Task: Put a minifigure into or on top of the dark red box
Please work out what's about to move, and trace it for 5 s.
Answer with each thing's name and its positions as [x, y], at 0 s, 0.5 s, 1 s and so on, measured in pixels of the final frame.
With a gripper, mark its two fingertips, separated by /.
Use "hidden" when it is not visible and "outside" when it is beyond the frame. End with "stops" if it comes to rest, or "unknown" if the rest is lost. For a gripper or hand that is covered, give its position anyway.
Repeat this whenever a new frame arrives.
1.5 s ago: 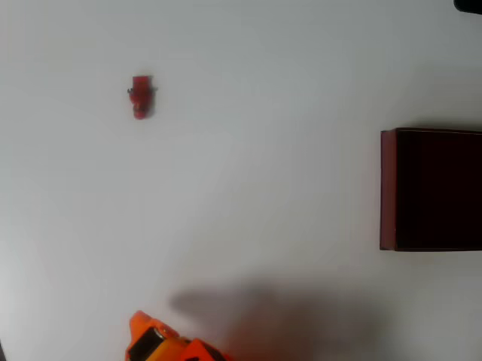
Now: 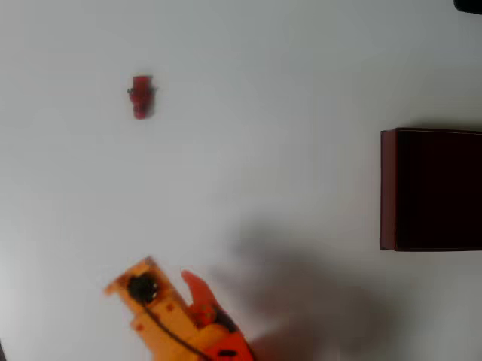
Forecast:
orange gripper: [183, 272]/[176, 283] [178, 233]/[168, 241] [172, 195]/[161, 200] [167, 156]/[153, 158] [154, 126]/[131, 129] [164, 106]/[140, 109] [157, 98]/[133, 101] [155, 95]/[132, 98] [153, 92]/[131, 95] [149, 89]/[134, 91] [140, 94]/[125, 97]

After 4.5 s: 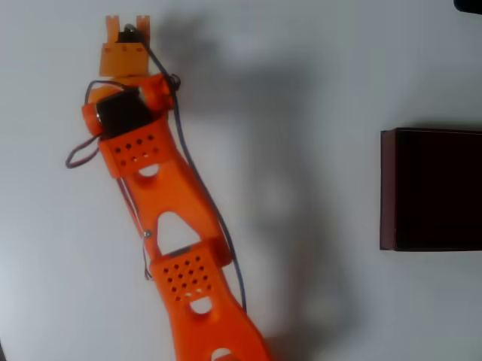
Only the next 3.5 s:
red minifigure: hidden hidden hidden [386, 224] hidden hidden hidden [429, 207]
orange gripper: [149, 89]/[134, 91] [140, 94]/[125, 97] [252, 154]/[235, 159] [395, 228]/[376, 235] [463, 213]/[446, 218] [464, 198]/[432, 208] [357, 199]/[308, 239] [220, 257]/[178, 316]

